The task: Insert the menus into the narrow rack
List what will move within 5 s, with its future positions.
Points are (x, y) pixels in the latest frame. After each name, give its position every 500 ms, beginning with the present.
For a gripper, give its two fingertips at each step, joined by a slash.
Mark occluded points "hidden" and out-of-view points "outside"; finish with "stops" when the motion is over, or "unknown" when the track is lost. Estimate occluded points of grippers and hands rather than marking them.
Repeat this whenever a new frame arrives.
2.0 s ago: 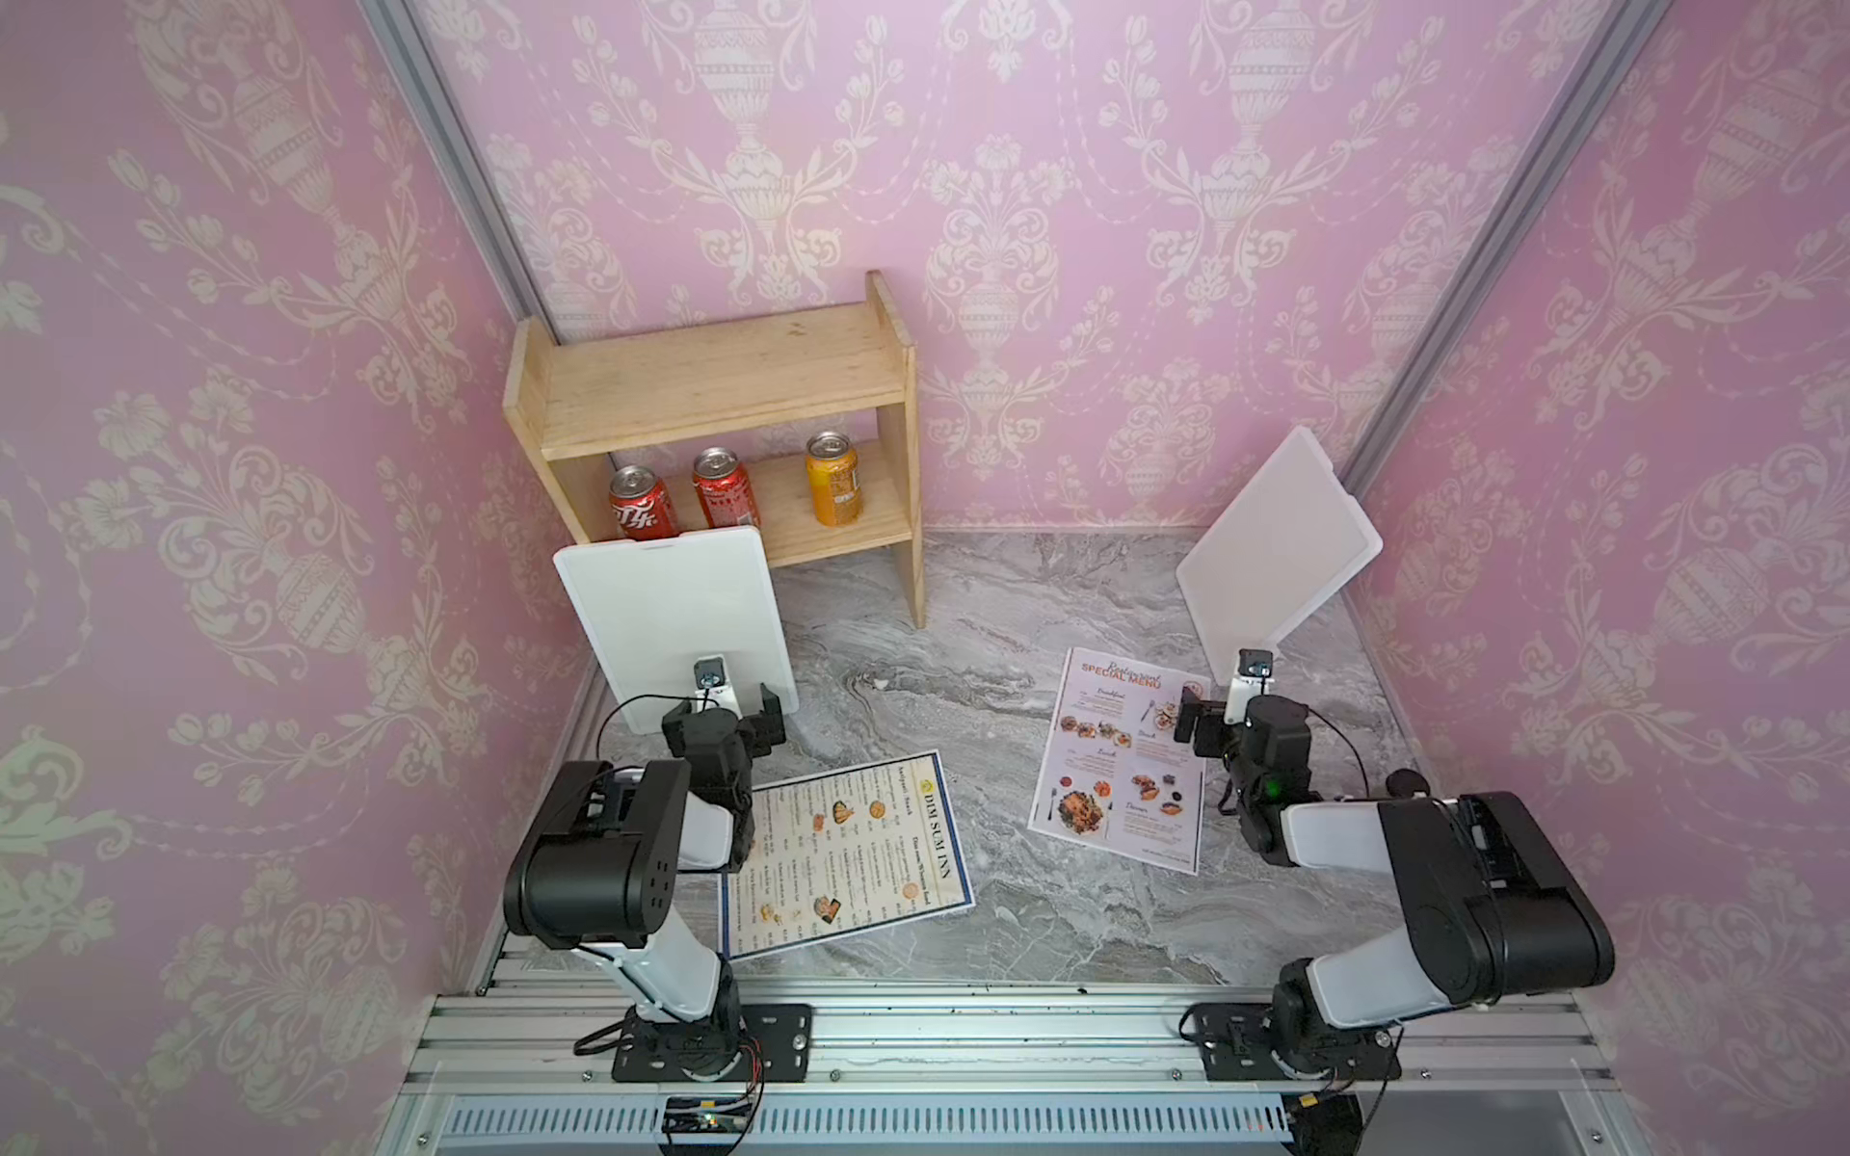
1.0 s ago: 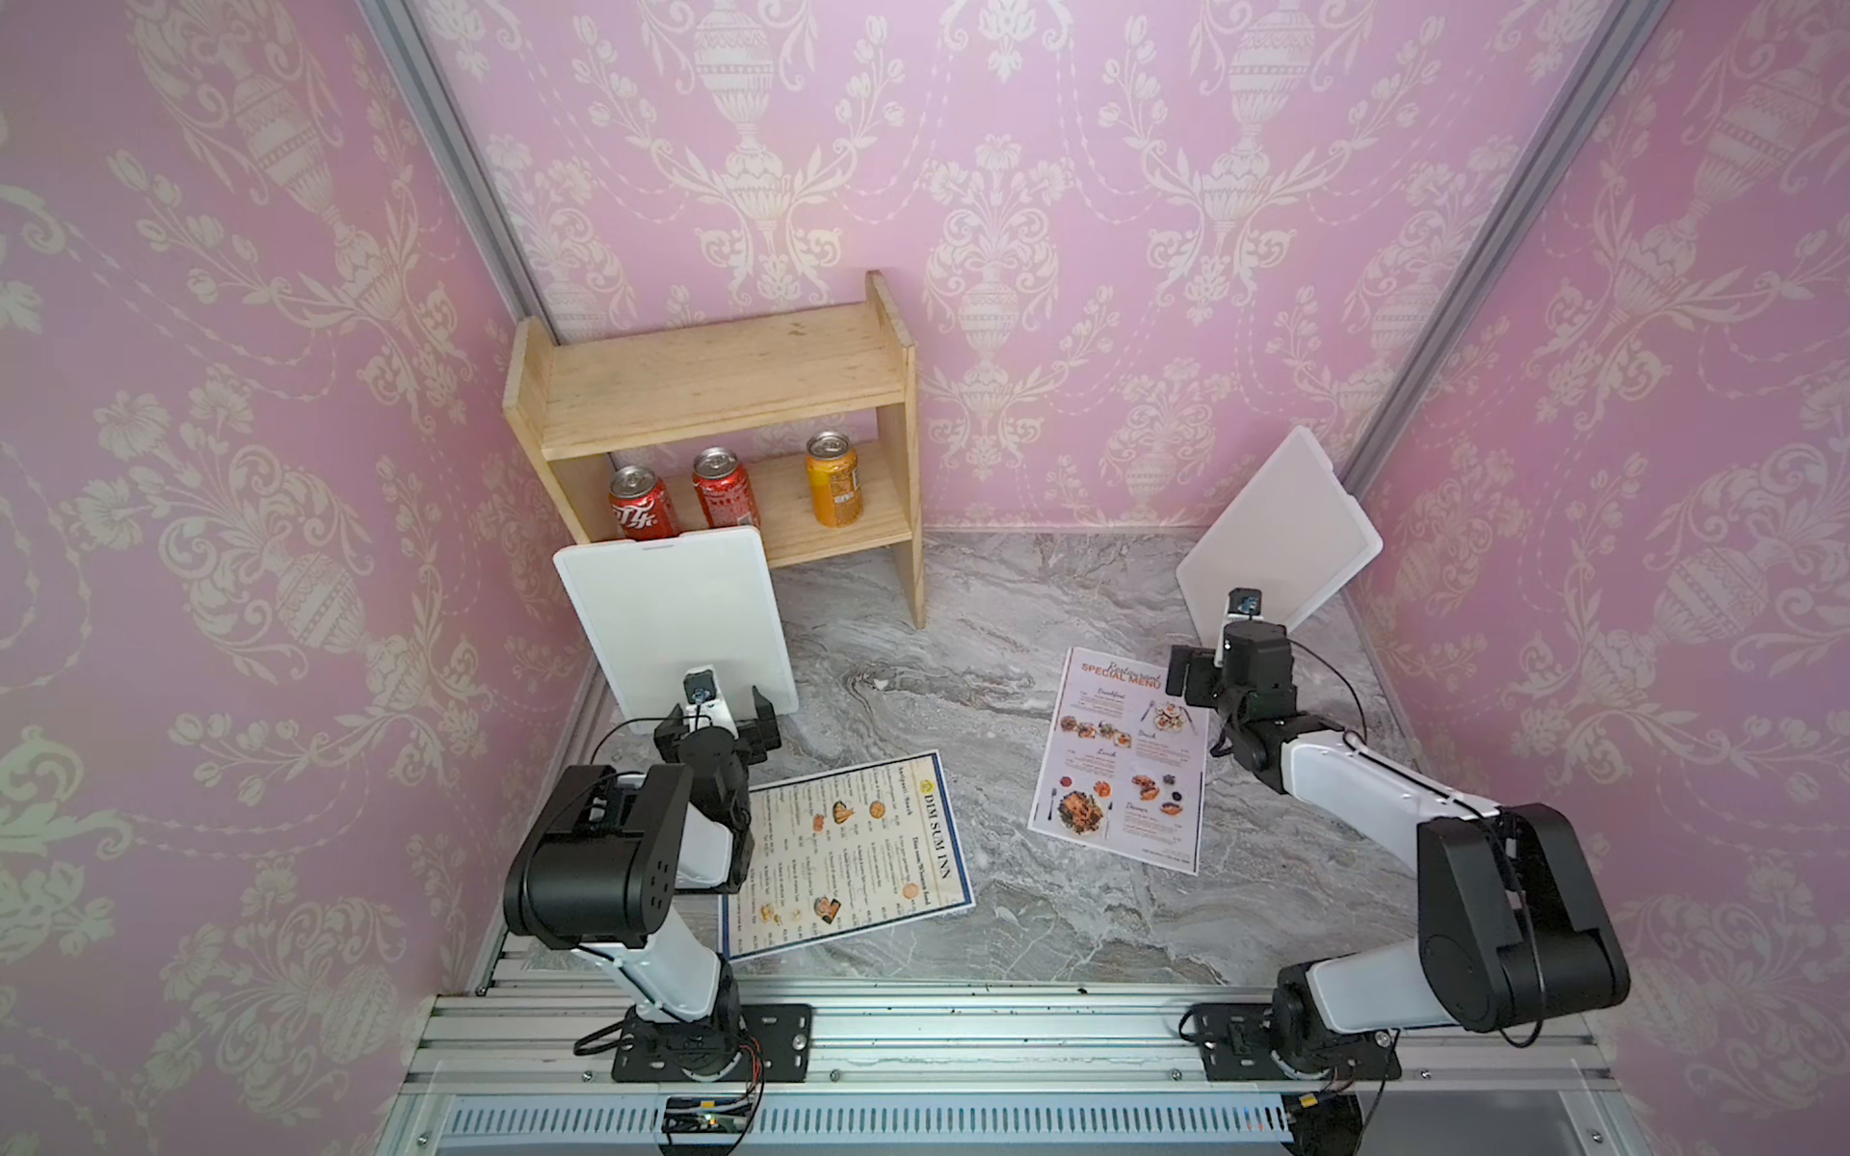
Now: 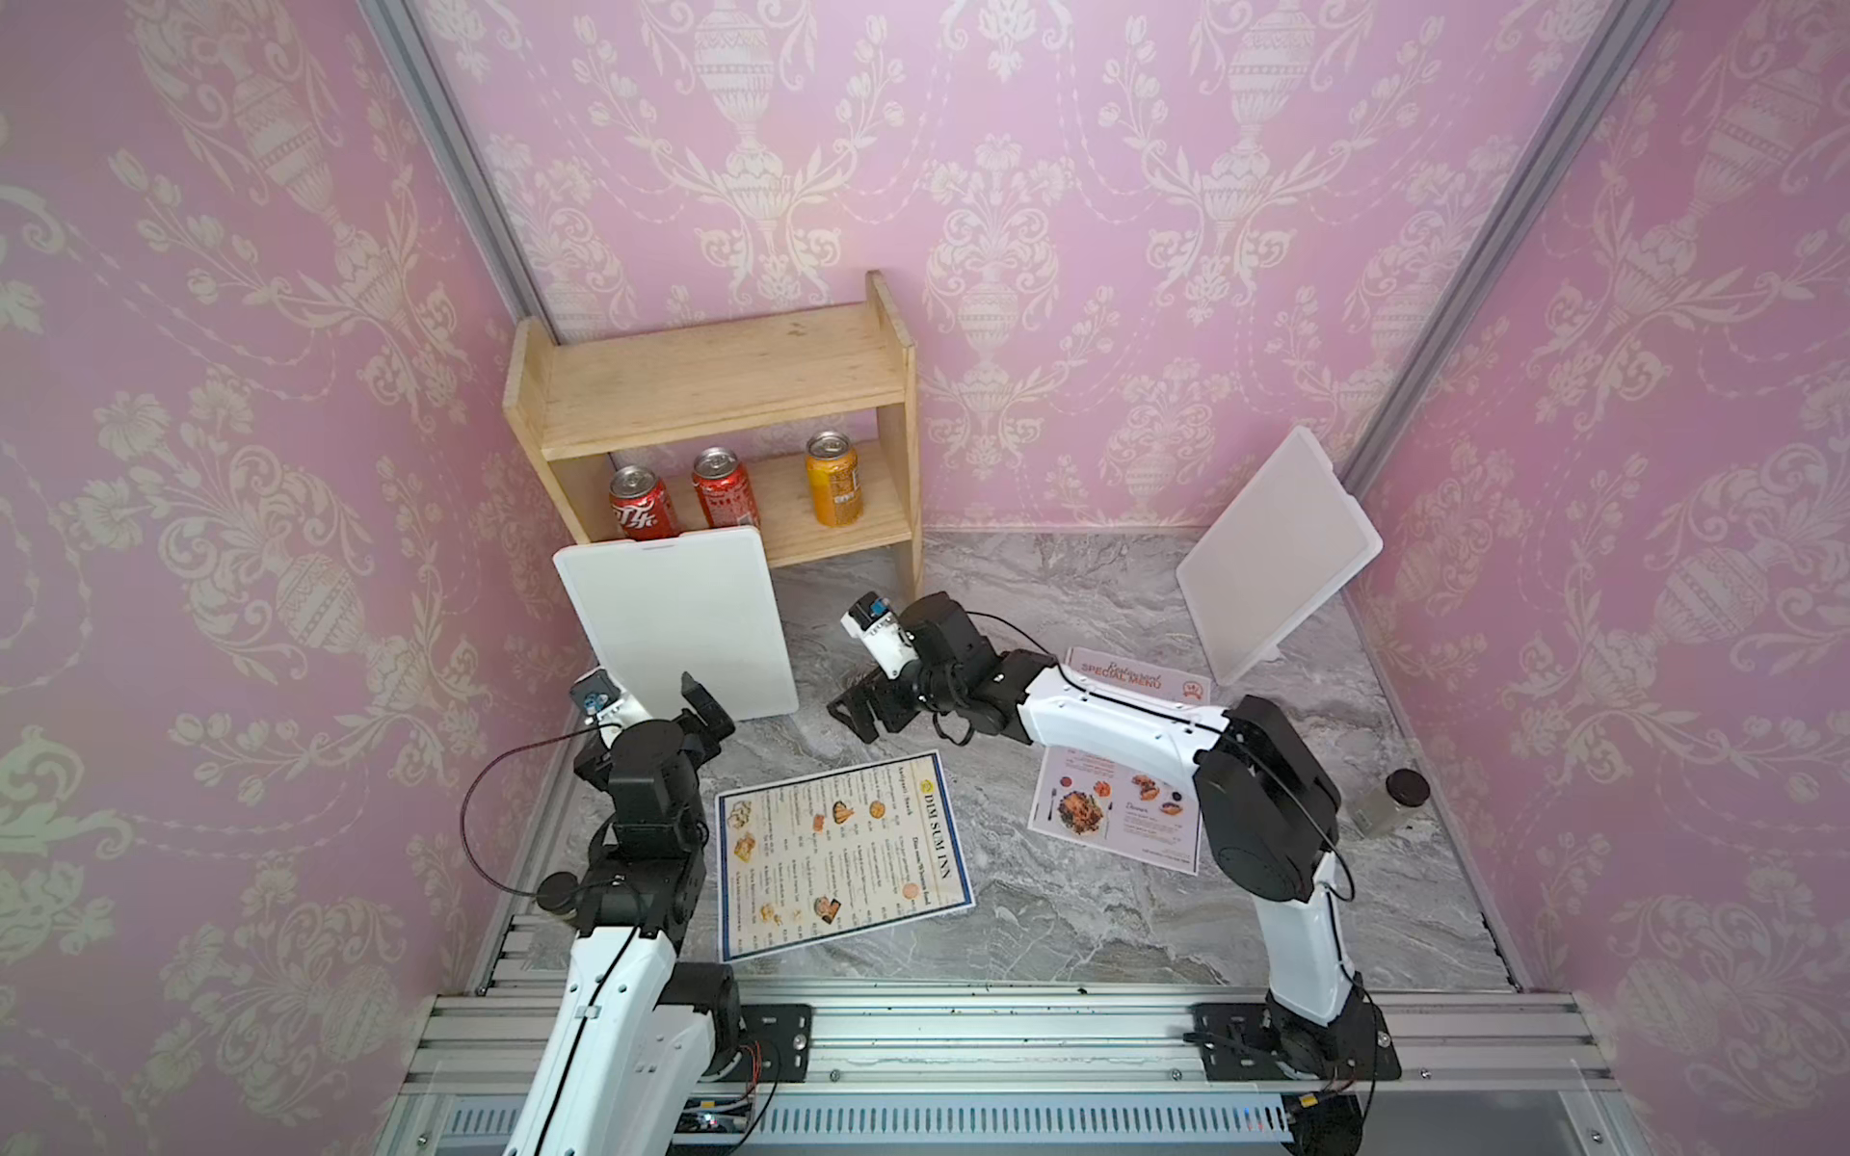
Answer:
white upright menu rack: (682, 627) (682, 627) (682, 627) (682, 627) (679, 631) (677, 638) (770, 632) (863, 633) (894, 639) (911, 638) (920, 632)
robot's left gripper: (612, 724)/(689, 679) (639, 729)/(697, 680) (653, 716)/(709, 672) (656, 712)/(713, 669) (655, 709)/(712, 667) (656, 709)/(712, 667) (657, 708)/(713, 666) (666, 694)/(719, 654) (695, 685)/(745, 649) (776, 633)/(821, 615) (806, 608)/(842, 606)
robot's right gripper: (831, 705)/(880, 664) (760, 662)/(804, 622) (754, 643)/(789, 610) (756, 642)/(773, 624) (767, 648)/(774, 640) (765, 661)/(769, 654) (846, 664)/(851, 658) (943, 678)/(949, 672) (972, 689)/(978, 683) (987, 689)/(994, 684) (1045, 771)/(1062, 765)

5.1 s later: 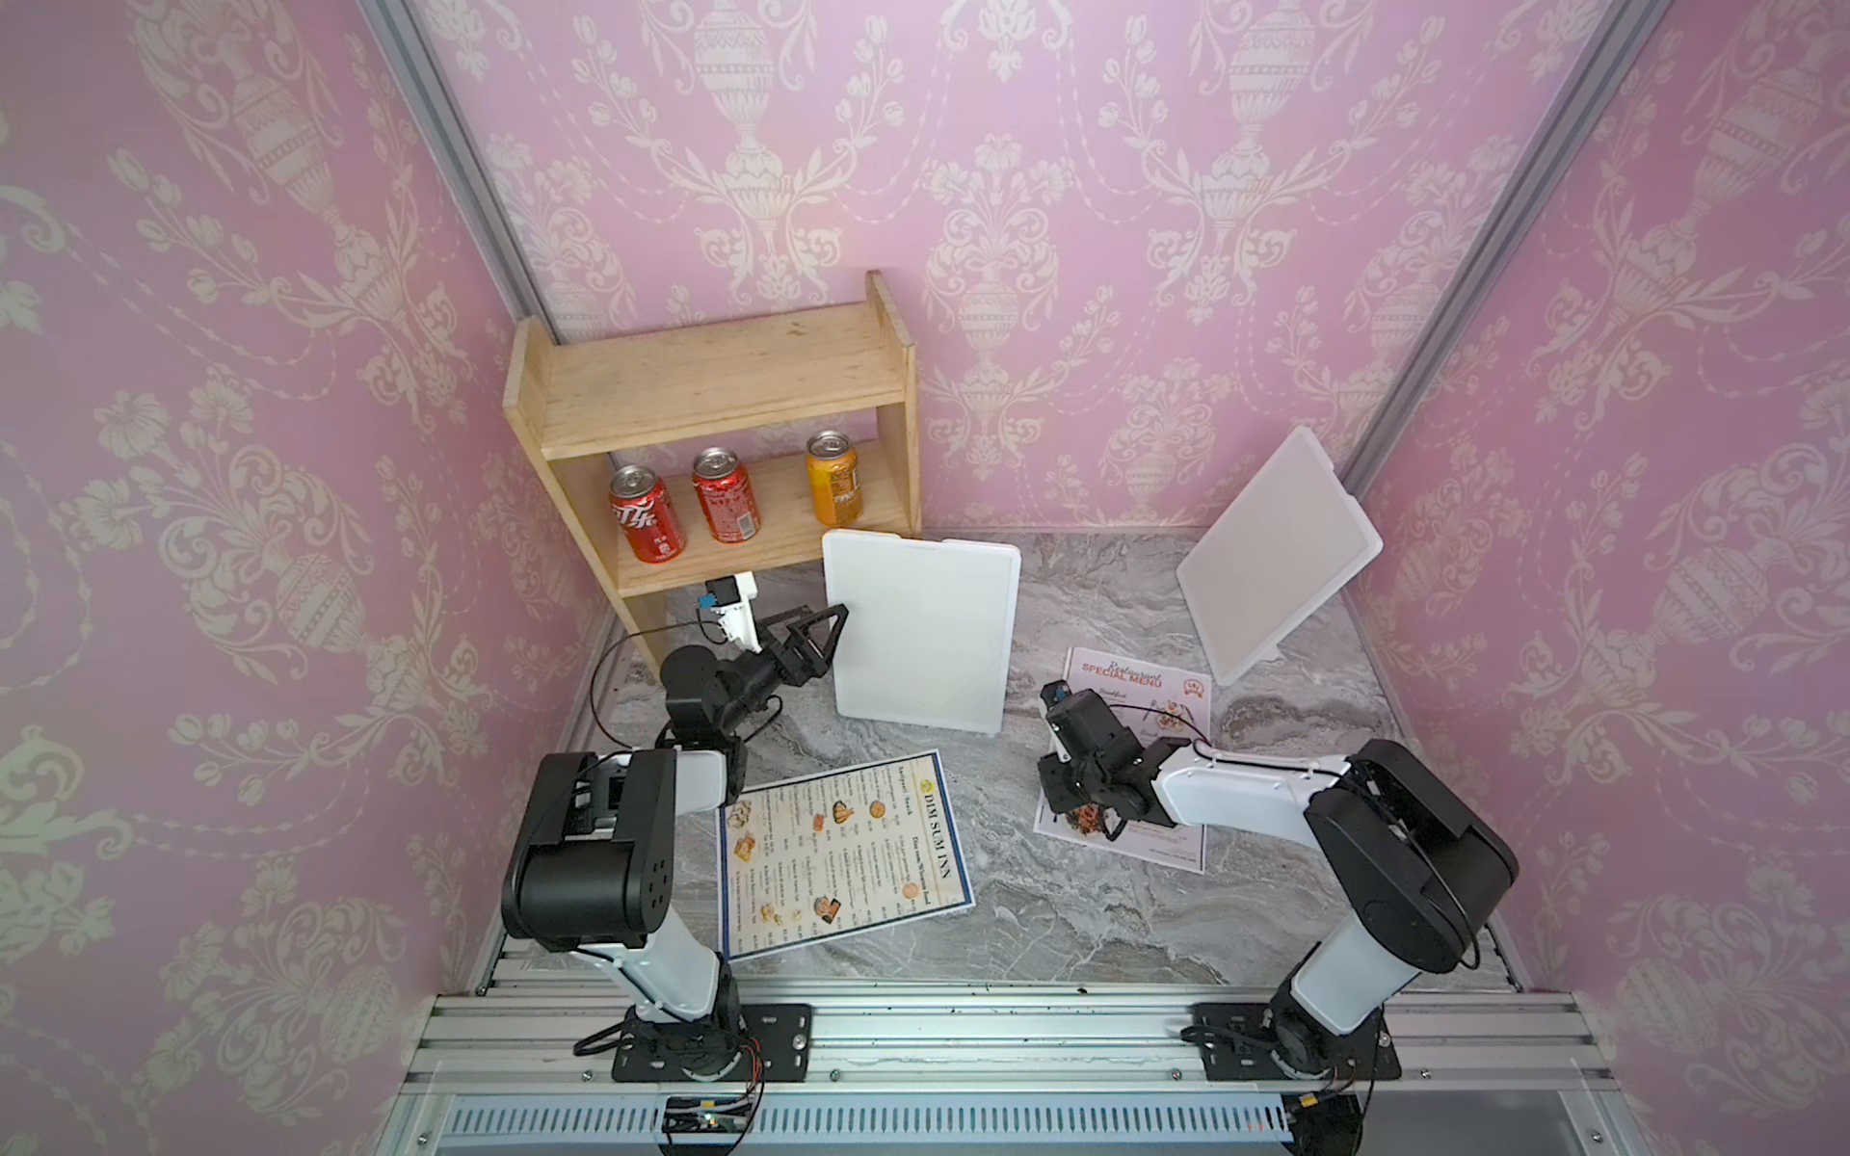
blue-bordered dim sum menu: (841, 853) (841, 853) (841, 853) (841, 853) (844, 844) (852, 822) (863, 819) (885, 807) (914, 736) (936, 750) (956, 744)
robot's left gripper: (810, 609)/(845, 609) (824, 620)/(865, 626) (794, 691)/(850, 682) (793, 831)/(857, 806) (789, 857)/(855, 831) (821, 825)/(884, 802) (817, 832)/(881, 809) (809, 780)/(873, 761) (819, 695)/(886, 695) (867, 658)/(930, 686) (879, 703)/(933, 736)
robot's right gripper: (1045, 775)/(1067, 767) (1046, 783)/(1091, 766) (998, 824)/(1060, 794) (941, 867)/(1004, 842) (894, 845)/(956, 826) (896, 841)/(949, 826) (926, 837)/(949, 830) (940, 824)/(949, 819) (958, 741)/(964, 734) (996, 748)/(1001, 738) (1013, 731)/(1018, 719)

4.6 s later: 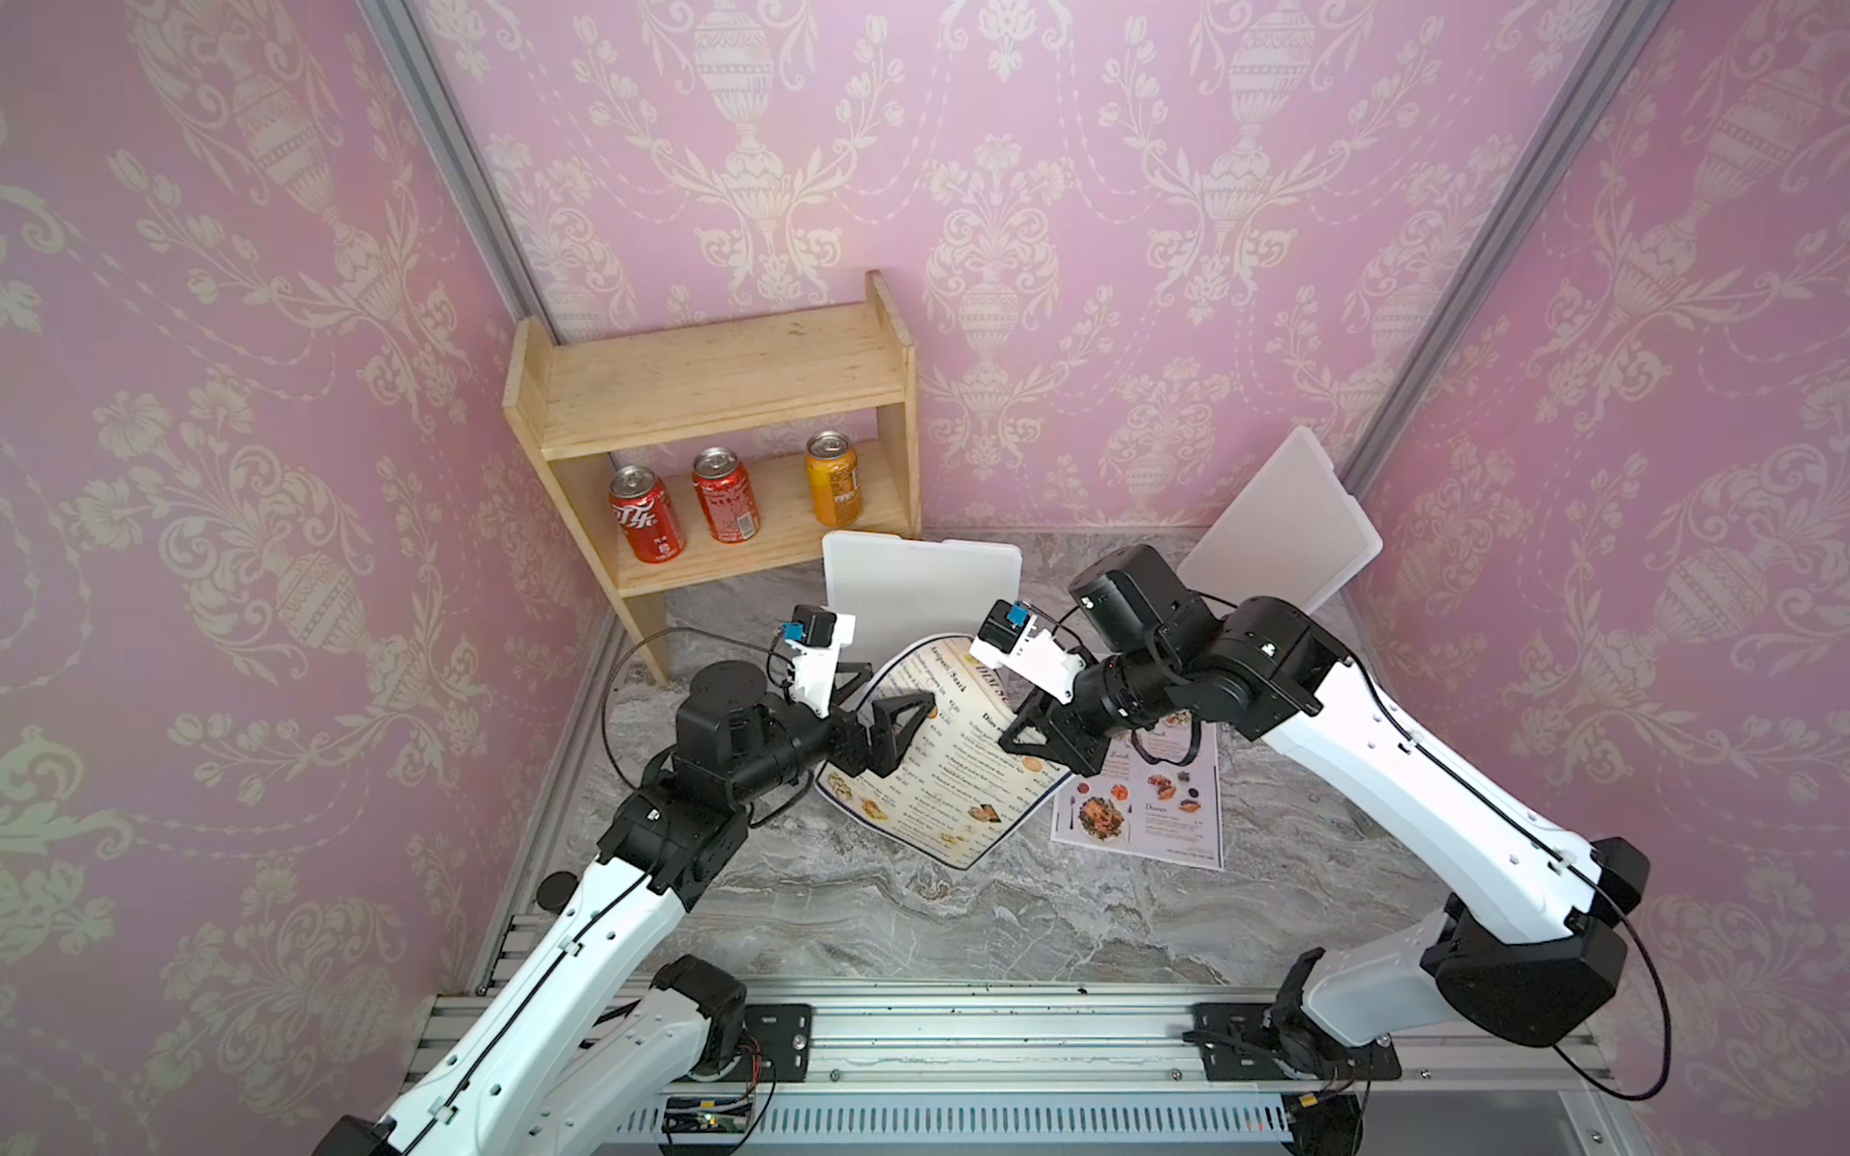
blue-bordered dim sum menu: (939, 749) (963, 743) (974, 725) (959, 661) (943, 597) (930, 538) (926, 496) (916, 476) (914, 483) (916, 481) (902, 454)
robot's left gripper: (873, 670)/(933, 700) (880, 712)/(932, 748) (905, 746)/(928, 770) (916, 762)/(917, 763) (907, 651)/(908, 651) (904, 577)/(905, 578) (900, 561)/(900, 562) (896, 532)/(896, 533) (877, 495)/(877, 496) (865, 465)/(865, 466) (831, 414)/(855, 453)
robot's right gripper: (1002, 744)/(1008, 733) (1013, 730)/(1018, 719) (1016, 705)/(1020, 694) (998, 684)/(1009, 661) (1022, 673)/(1051, 620) (1001, 640)/(1030, 597) (988, 588)/(1018, 552) (972, 549)/(996, 512) (971, 543)/(981, 525) (978, 528)/(985, 514) (978, 501)/(979, 500)

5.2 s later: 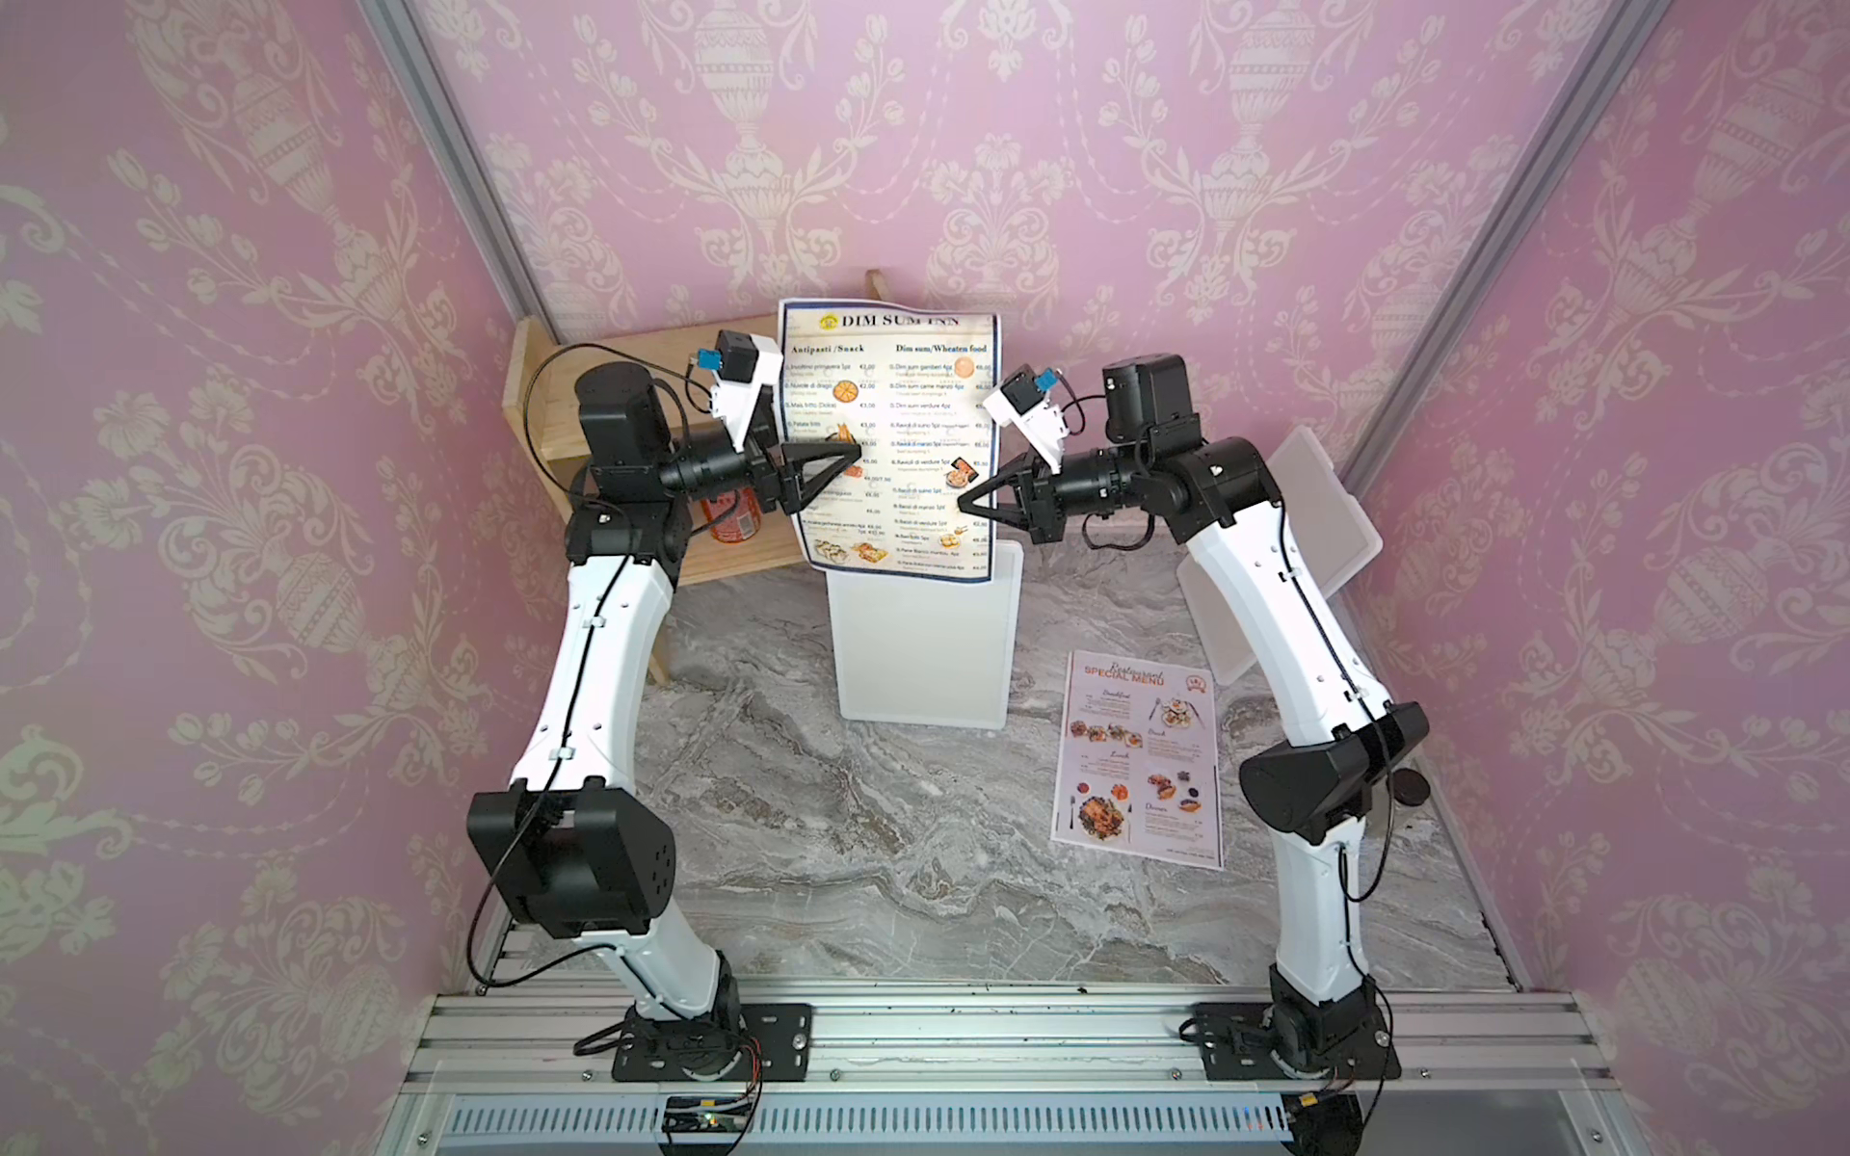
blue-bordered dim sum menu: (893, 439) (867, 425) (865, 413) (862, 401) (859, 399) (859, 402) (859, 402) (868, 404) (886, 412) (899, 412) (911, 410)
robot's left gripper: (831, 405)/(857, 449) (831, 437)/(859, 482) (824, 435)/(859, 482) (817, 424)/(859, 470) (811, 413)/(854, 458) (806, 407)/(852, 451) (802, 401)/(850, 443) (815, 401)/(863, 442) (833, 399)/(881, 439) (855, 397)/(903, 436) (870, 393)/(918, 430)
robot's right gripper: (961, 504)/(961, 503) (945, 485)/(946, 484) (941, 455)/(942, 454) (935, 461)/(936, 460) (928, 454)/(929, 453) (927, 457)/(928, 457) (927, 460)/(928, 459) (932, 468)/(932, 468) (951, 469)/(952, 469) (958, 469)/(959, 469) (971, 471)/(972, 470)

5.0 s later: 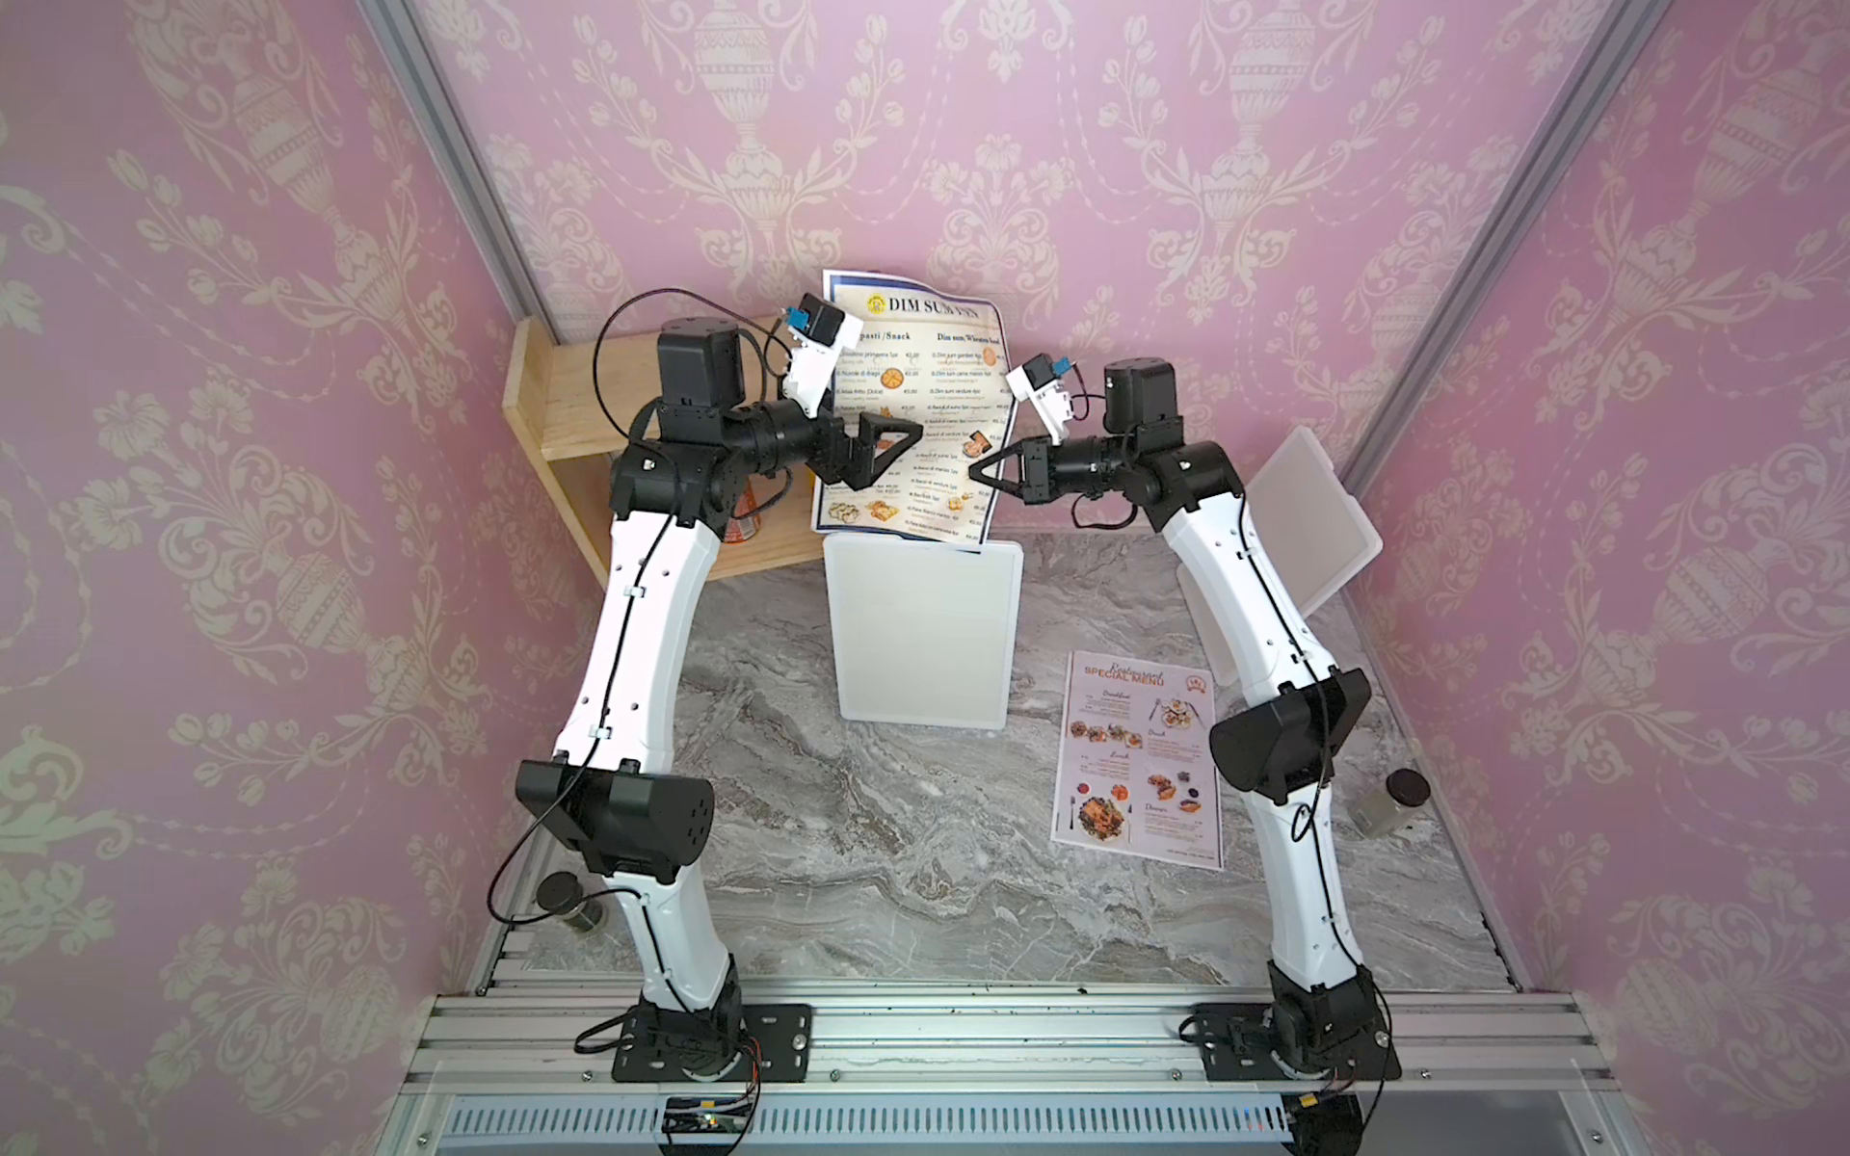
blue-bordered dim sum menu: (911, 410) (922, 414) (925, 423) (925, 424) (926, 410) (928, 408) (942, 412) (952, 436) (951, 442) (957, 457) (945, 457)
robot's left gripper: (870, 393)/(918, 430) (876, 380)/(926, 418) (877, 383)/(927, 418) (864, 411)/(912, 445) (863, 438)/(896, 465) (873, 446)/(884, 455) (890, 443)/(891, 443) (890, 434)/(902, 443) (877, 426)/(914, 453) (871, 429)/(915, 462) (868, 441)/(913, 475)

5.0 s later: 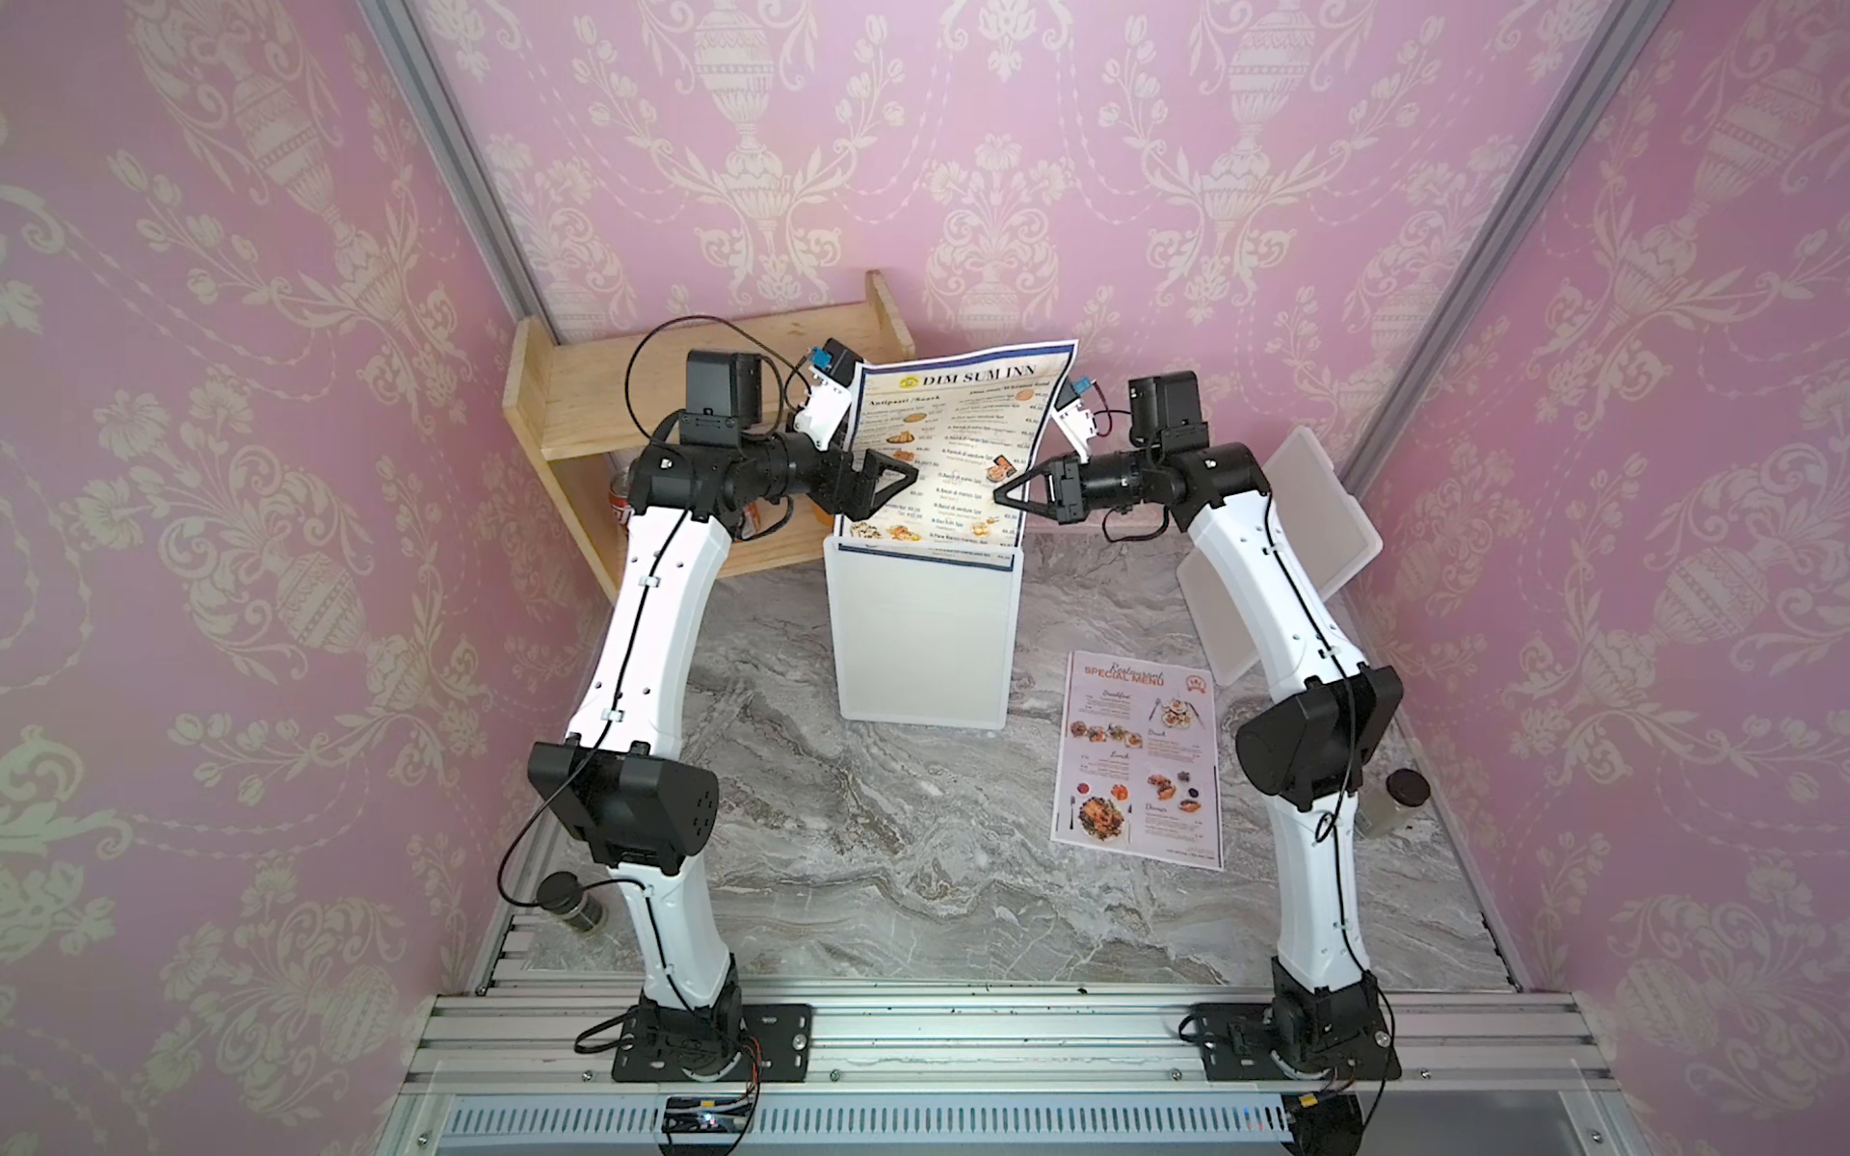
blue-bordered dim sum menu: (945, 457) (941, 466) (928, 482) (928, 495) (928, 513) (930, 520) (935, 526) (935, 539) (933, 561) (931, 569) (933, 581)
robot's left gripper: (868, 441)/(913, 475) (857, 462)/(902, 492) (845, 459)/(892, 492) (844, 453)/(893, 488) (836, 449)/(889, 486) (833, 453)/(885, 490) (833, 459)/(885, 495) (833, 468)/(885, 504) (832, 474)/(884, 511) stops

